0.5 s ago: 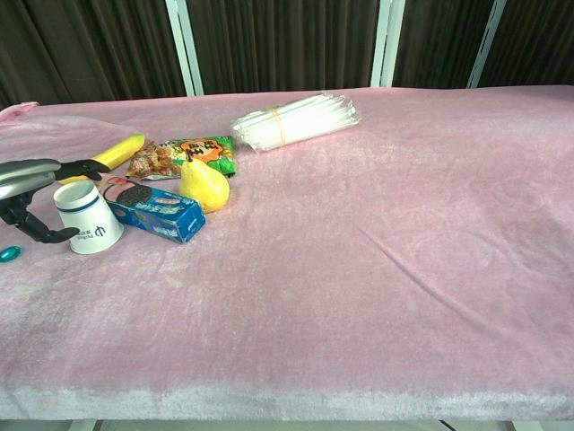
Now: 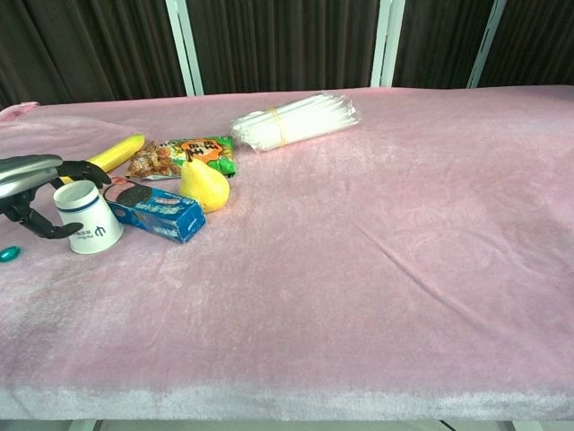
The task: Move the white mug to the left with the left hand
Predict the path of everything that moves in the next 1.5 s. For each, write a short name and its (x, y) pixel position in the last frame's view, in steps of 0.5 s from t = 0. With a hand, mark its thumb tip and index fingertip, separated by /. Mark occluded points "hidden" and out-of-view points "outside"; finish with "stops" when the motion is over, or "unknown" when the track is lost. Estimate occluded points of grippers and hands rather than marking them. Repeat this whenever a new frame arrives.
white paper cup: (89, 217) (81, 209) (24, 220) (0, 234)
five-fingered robot hand: (83, 225)/(111, 182) (81, 212)/(98, 185) outside outside

